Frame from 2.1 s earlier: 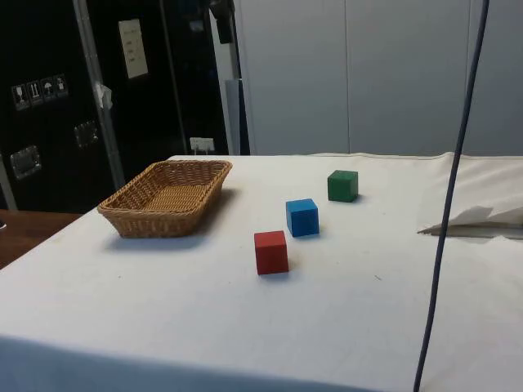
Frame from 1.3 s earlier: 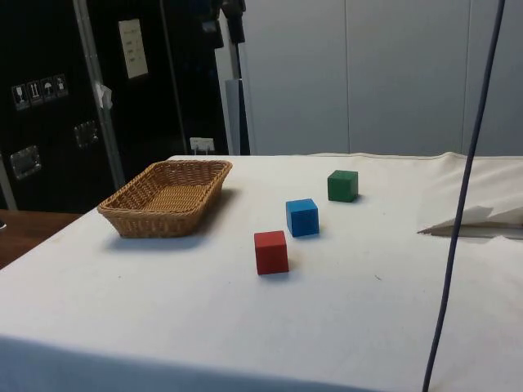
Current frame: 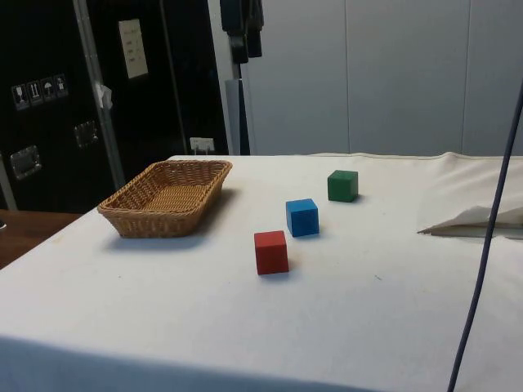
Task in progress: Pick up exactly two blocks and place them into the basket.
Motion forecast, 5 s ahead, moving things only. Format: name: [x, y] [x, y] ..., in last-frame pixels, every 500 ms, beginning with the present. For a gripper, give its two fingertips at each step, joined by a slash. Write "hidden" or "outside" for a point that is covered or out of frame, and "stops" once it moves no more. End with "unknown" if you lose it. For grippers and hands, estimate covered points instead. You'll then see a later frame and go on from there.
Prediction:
blue cube: [302, 217] [302, 217] [302, 217] [302, 217] [302, 217] [302, 217] [302, 217] [302, 217] [301, 215] [299, 207] [295, 189]
black two-finger gripper: [240, 62]/[255, 56] [253, 83]/[261, 76] [262, 107]/[266, 98] [277, 137]/[276, 125] [290, 166]/[285, 150] [298, 190]/[290, 171] [304, 209]/[293, 188] [310, 226]/[296, 204] [309, 229]/[298, 210] [307, 221]/[298, 207] [302, 202]/[294, 190]

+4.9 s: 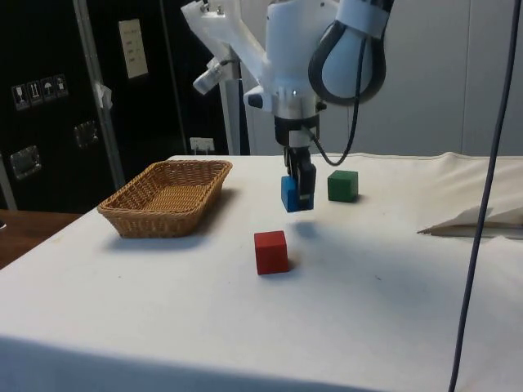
blue cube: [297, 194] [284, 169] [270, 150] [260, 144] [250, 138] [243, 139] [242, 155] [244, 171] [234, 170] [214, 156] [197, 157]
black two-finger gripper: [305, 207]/[297, 194] [291, 182]/[283, 171] [275, 163]/[270, 153] [264, 157]/[260, 147] [253, 151]/[250, 141] [244, 153]/[243, 142] [242, 168]/[243, 157] [241, 183]/[245, 172] [231, 182]/[237, 171] [209, 168]/[217, 157] [192, 169]/[201, 158]

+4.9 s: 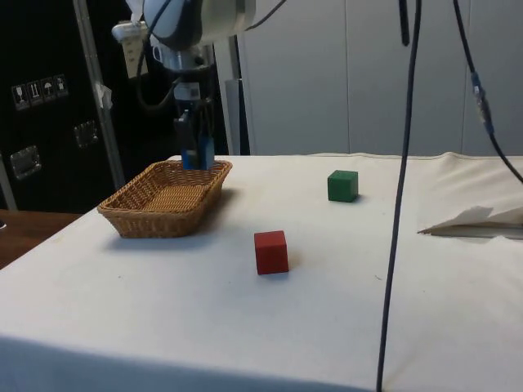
blue cube: [198, 154] [193, 168] [187, 183] [188, 189] stops
black two-finger gripper: [193, 166]/[202, 155] [187, 181]/[197, 170] [182, 195]/[191, 184] [179, 198]/[196, 180] [177, 191]/[196, 172] [178, 177]/[199, 159] [181, 161]/[203, 145] [178, 162]/[202, 146] [175, 163]/[200, 147] [174, 165]/[199, 149] [178, 168]/[204, 152]

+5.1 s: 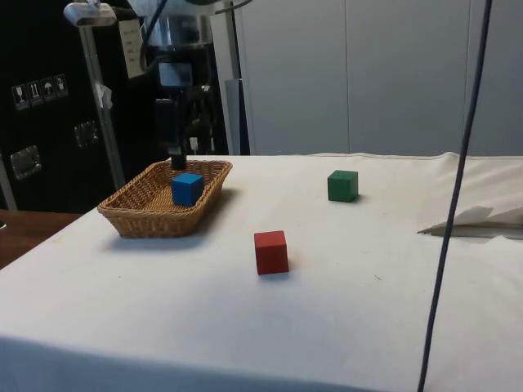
red cube: [271, 252] [271, 252] [271, 252] [271, 252] [271, 252] [271, 252] [271, 252] [271, 252] [270, 252] [266, 239] [259, 219]
black two-finger gripper: [179, 169]/[205, 153] [194, 176]/[219, 158] [213, 188]/[229, 168] [230, 203]/[239, 180] [246, 219]/[248, 195] [259, 232]/[257, 206] [270, 244]/[265, 216] [273, 261]/[267, 232] [274, 268]/[269, 245] [269, 255]/[266, 238] [262, 234]/[259, 219]

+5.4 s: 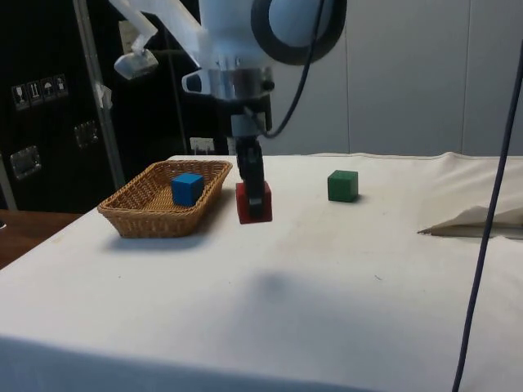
red cube: [254, 203] [235, 170] [219, 149] [202, 143] [193, 149] [182, 158] [171, 167] [162, 173] [162, 179] [165, 193] [166, 200]
black two-finger gripper: [257, 217]/[253, 203] [237, 185]/[235, 172] [219, 164]/[219, 152] [201, 157]/[204, 146] [189, 163]/[194, 151] [178, 172]/[185, 160] [166, 181]/[174, 169] [156, 186]/[166, 174] [156, 193]/[166, 181] [157, 201]/[170, 185] [158, 199]/[174, 180]

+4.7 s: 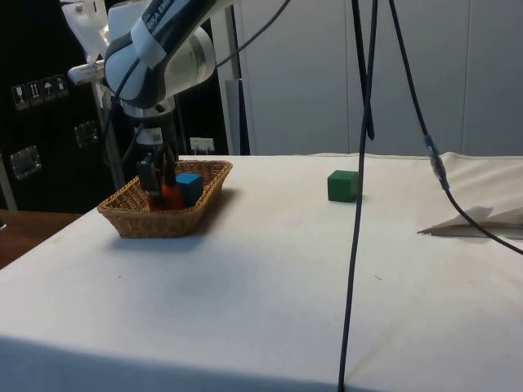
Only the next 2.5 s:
black two-finger gripper: [157, 204]/[172, 186] [159, 195]/[176, 175] [162, 186]/[180, 165] [170, 171]/[189, 154] [184, 159]/[202, 143] [199, 154]/[216, 138]

